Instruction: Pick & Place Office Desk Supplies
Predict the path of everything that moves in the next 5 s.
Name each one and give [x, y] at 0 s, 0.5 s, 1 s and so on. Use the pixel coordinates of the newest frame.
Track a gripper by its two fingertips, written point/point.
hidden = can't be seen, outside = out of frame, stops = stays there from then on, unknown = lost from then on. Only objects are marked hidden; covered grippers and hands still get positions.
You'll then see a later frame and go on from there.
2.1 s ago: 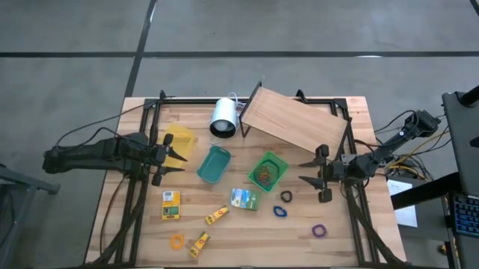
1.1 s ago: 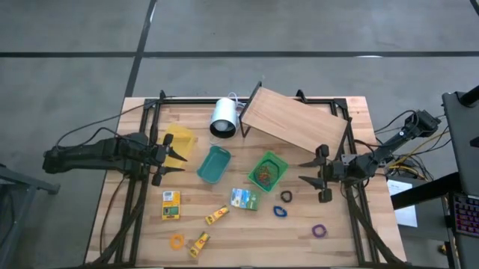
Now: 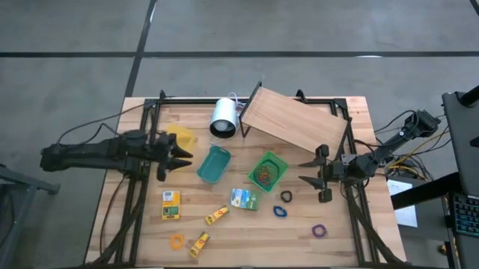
blue and green box: [245, 199] [245, 199] [245, 199] [245, 199] [245, 199] [245, 199] [245, 199] [245, 199] [243, 199] [233, 186] [217, 166]
robot's left gripper: [193, 157]/[192, 163] [206, 170]/[208, 176] [216, 184]/[220, 189] [222, 188]/[227, 192] [227, 191]/[232, 195] [229, 196]/[234, 200] [232, 195]/[237, 199] [233, 197]/[234, 199] [234, 198]/[234, 198] [227, 191]/[227, 191] [216, 168]/[216, 168]

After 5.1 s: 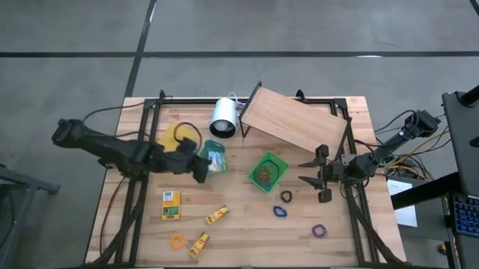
blue and green box: [213, 161] [189, 141] [168, 138] [167, 142] [168, 144] stops
robot's left gripper: [212, 162]/[212, 162] [190, 140]/[190, 140] [169, 134]/[169, 134] [167, 139]/[167, 139] [167, 139]/[169, 139] [172, 138]/[176, 139] [195, 168]/[196, 172] [205, 191]/[207, 201] [211, 206]/[213, 216] [214, 211]/[216, 221] [214, 212]/[216, 221]

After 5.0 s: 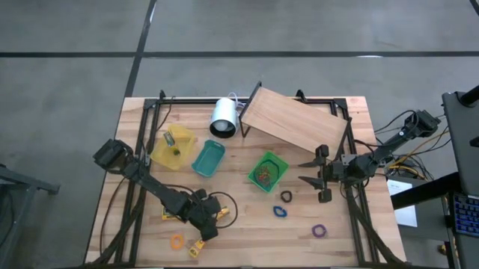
yellow glue tube: [217, 215] [217, 214] [213, 208] [177, 188] hidden hidden hidden hidden [180, 149] [179, 153] [178, 156]
robot's left gripper: [214, 212]/[216, 221] [214, 212]/[216, 218] [210, 207]/[213, 212] [177, 170]/[183, 172] [170, 140]/[176, 141] [180, 133]/[185, 134] [178, 138]/[183, 137] [176, 143]/[181, 141] [176, 143]/[181, 143] [175, 143]/[183, 142] [179, 144]/[187, 144]

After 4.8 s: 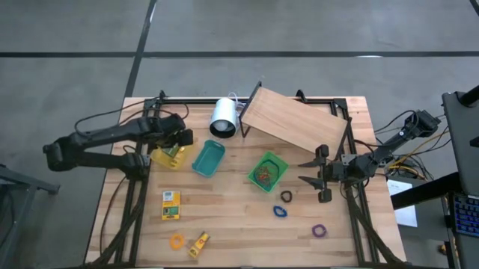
yellow glue tube: [199, 244] [199, 244] [199, 244] [199, 244] [199, 244] [199, 244] [199, 244] [199, 239] [199, 233] hidden hidden
robot's left gripper: [176, 143]/[184, 142] [181, 154]/[189, 156] [188, 192]/[194, 197] [197, 222]/[202, 229] [197, 237]/[203, 244] [198, 239]/[203, 246] [198, 240]/[203, 246] [198, 240]/[203, 246] [198, 238]/[203, 242] [199, 204]/[205, 208] [179, 165]/[185, 166]

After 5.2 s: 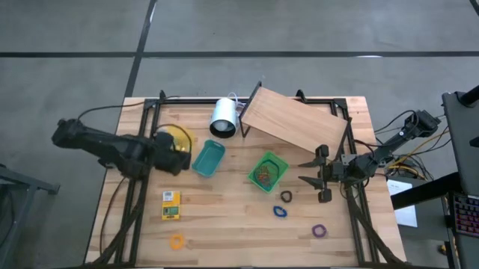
robot's left gripper: [174, 154]/[180, 155] [174, 147]/[180, 149] [173, 151]/[178, 153] [173, 154]/[179, 156] [173, 152]/[182, 156] [175, 150]/[184, 153] [174, 167]/[183, 171] [168, 190]/[177, 193] [168, 204]/[178, 204] [164, 204]/[173, 204] [162, 201]/[169, 202]

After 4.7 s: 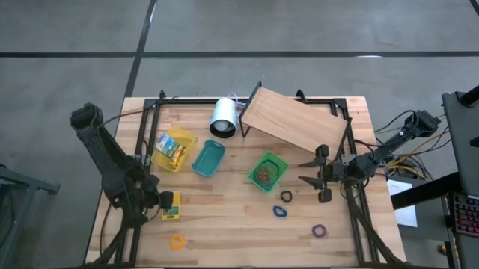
yellow crayon box: [171, 205] [171, 205] [171, 205] [171, 205] [171, 205] [171, 205] [171, 205] [171, 205] [181, 207] [200, 208] [220, 208]
robot's left gripper: [165, 201]/[173, 202] [165, 195]/[171, 197] [175, 183]/[179, 187] [174, 184]/[178, 188] [174, 183]/[178, 188] [175, 183]/[179, 188] [173, 199]/[176, 207] [173, 206]/[177, 213] [183, 208]/[188, 215] [208, 212]/[210, 221] [223, 212]/[226, 221]
robot's right gripper: [299, 176]/[298, 166] [299, 176]/[298, 166] [299, 176]/[298, 166] [299, 176]/[298, 166] [299, 176]/[298, 166] [300, 175]/[299, 166] [292, 182]/[291, 172] stops

